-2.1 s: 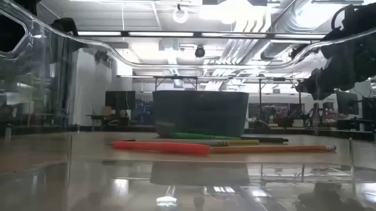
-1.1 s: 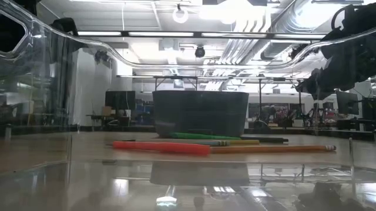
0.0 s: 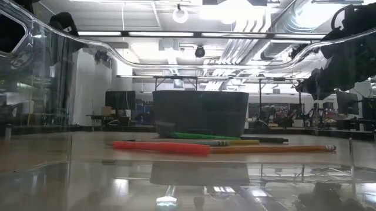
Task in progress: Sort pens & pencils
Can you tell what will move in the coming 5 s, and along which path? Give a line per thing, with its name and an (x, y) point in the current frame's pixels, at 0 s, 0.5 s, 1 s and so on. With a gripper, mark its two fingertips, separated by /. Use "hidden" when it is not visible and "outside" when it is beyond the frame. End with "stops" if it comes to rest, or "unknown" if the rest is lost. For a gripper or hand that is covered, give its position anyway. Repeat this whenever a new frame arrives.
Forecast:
robot's left gripper: (85, 44)/(84, 45) (94, 28)/(93, 27) outside outside outside (133, 38)/(132, 37) (126, 44)/(126, 44) (111, 51)/(110, 50) stops
robot's right gripper: (298, 89)/(296, 90) (294, 78)/(293, 81) (279, 66)/(279, 70) outside (250, 14)/(250, 17) (249, 68)/(250, 69) (257, 110)/(258, 110) (264, 127)/(263, 127) (254, 122)/(254, 123) (267, 132)/(266, 133) (274, 134)/(273, 135)

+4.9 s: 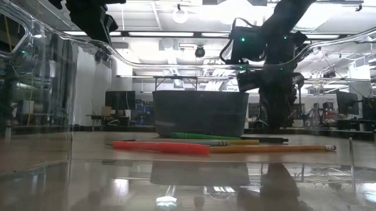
black pen: (263, 139) (263, 139) (263, 139) (262, 139) (261, 139) (248, 129) (226, 109) (212, 92) (204, 83) hidden hidden
robot's right gripper: (274, 133)/(273, 134) (277, 142)/(276, 142) (277, 142)/(276, 142) (278, 142)/(277, 142) (277, 142)/(277, 142) (268, 137)/(268, 137) (224, 99)/(224, 100) (215, 84)/(215, 85) (224, 91)/(224, 91) (224, 102)/(224, 102) (219, 93)/(220, 94)

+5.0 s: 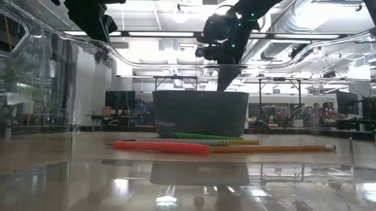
green pen: (207, 137) (207, 137) (207, 137) (207, 137) (207, 137) (207, 137) (207, 137) (207, 137) (207, 137) (207, 136) (199, 119)
robot's right gripper: (218, 93)/(219, 94) (204, 63)/(205, 66) (223, 76)/(222, 79) (218, 105)/(217, 107) (221, 128)/(220, 128) (218, 127)/(217, 127) (216, 125)/(215, 126) (217, 137)/(215, 138) (216, 141)/(215, 141) (217, 141)/(217, 141) (183, 107)/(183, 108)

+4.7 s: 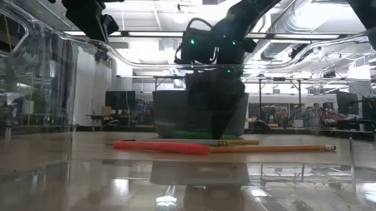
green pen: (206, 135) (194, 108) (184, 83) (191, 82) (203, 91) (204, 91) hidden hidden hidden hidden hidden
robot's left gripper: (107, 51)/(106, 50) (107, 51)/(106, 50) (107, 51)/(106, 50) (105, 52)/(104, 51) (105, 52)/(104, 51) (105, 52)/(104, 51) (105, 52)/(104, 51) (111, 41)/(110, 40) (105, 44)/(104, 43) (89, 45)/(88, 44) (94, 20)/(92, 19)
robot's right gripper: (214, 138)/(214, 138) (173, 90)/(174, 90) (194, 87)/(194, 88) (199, 85)/(199, 85) (211, 94)/(212, 94) (211, 94)/(213, 94) (207, 83)/(208, 85) (196, 52)/(196, 55) (189, 65)/(188, 68) (190, 85)/(189, 88) (181, 76)/(181, 79)

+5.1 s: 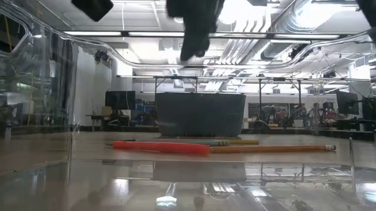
pale pink pen: (177, 141) (177, 141) (177, 141) (177, 141) (177, 141) (177, 141) (177, 141) (177, 140) (177, 140) (177, 139) (181, 120)
robot's left gripper: (100, 13)/(99, 12) (137, 22)/(136, 21) (150, 69)/(150, 69) (173, 84)/(172, 82) (164, 114)/(162, 113) (163, 122)/(161, 121) (159, 134)/(157, 134) (154, 144)/(152, 144) (153, 144)/(151, 144) (152, 144)/(151, 144) (155, 129)/(155, 129)
robot's right gripper: (182, 58)/(182, 60) outside outside outside outside outside stops

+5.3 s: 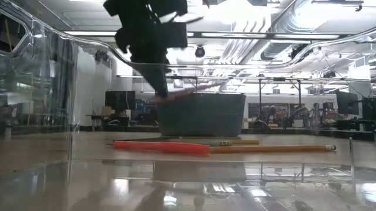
pale pink pen: (187, 92) (182, 70) (187, 64) (190, 74) (191, 74) hidden hidden hidden hidden hidden hidden
robot's left gripper: (166, 98)/(166, 98) (176, 68)/(177, 68) (174, 70)/(174, 70) (181, 77)/(181, 77) (180, 79)/(181, 79) (178, 79)/(178, 78) (173, 50)/(171, 49) (166, 56)/(162, 53) (152, 83)/(147, 80) (164, 92)/(159, 89) (153, 114)/(147, 111)

